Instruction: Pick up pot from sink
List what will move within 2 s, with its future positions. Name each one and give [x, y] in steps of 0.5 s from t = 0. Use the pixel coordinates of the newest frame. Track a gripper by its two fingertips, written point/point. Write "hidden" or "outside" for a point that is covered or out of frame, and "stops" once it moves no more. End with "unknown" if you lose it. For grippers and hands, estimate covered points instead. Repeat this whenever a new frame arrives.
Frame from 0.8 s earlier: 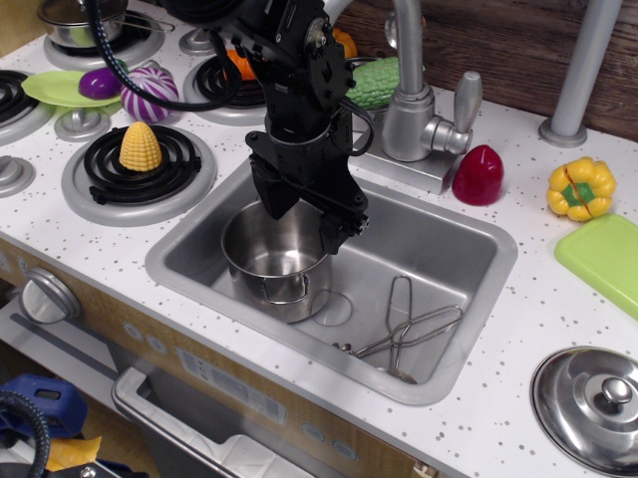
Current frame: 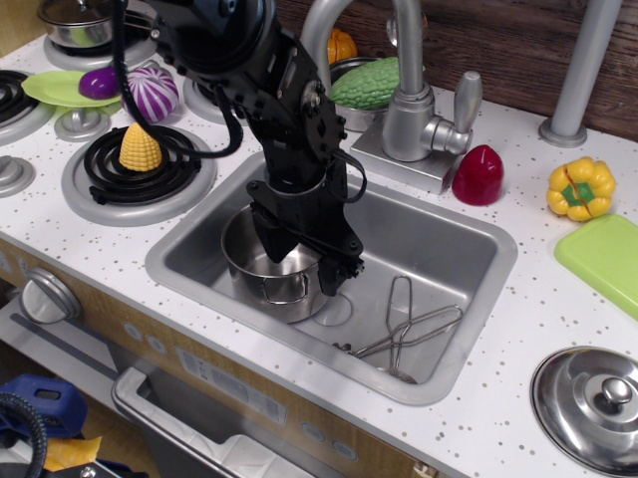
open steel pot: [278, 259] [277, 259] [273, 257] [259, 257] [253, 207]
black robot gripper: [276, 261]/[329, 294] [281, 269]/[323, 296] [290, 275]/[314, 290] [292, 284]/[303, 292] [296, 233]/[304, 239]

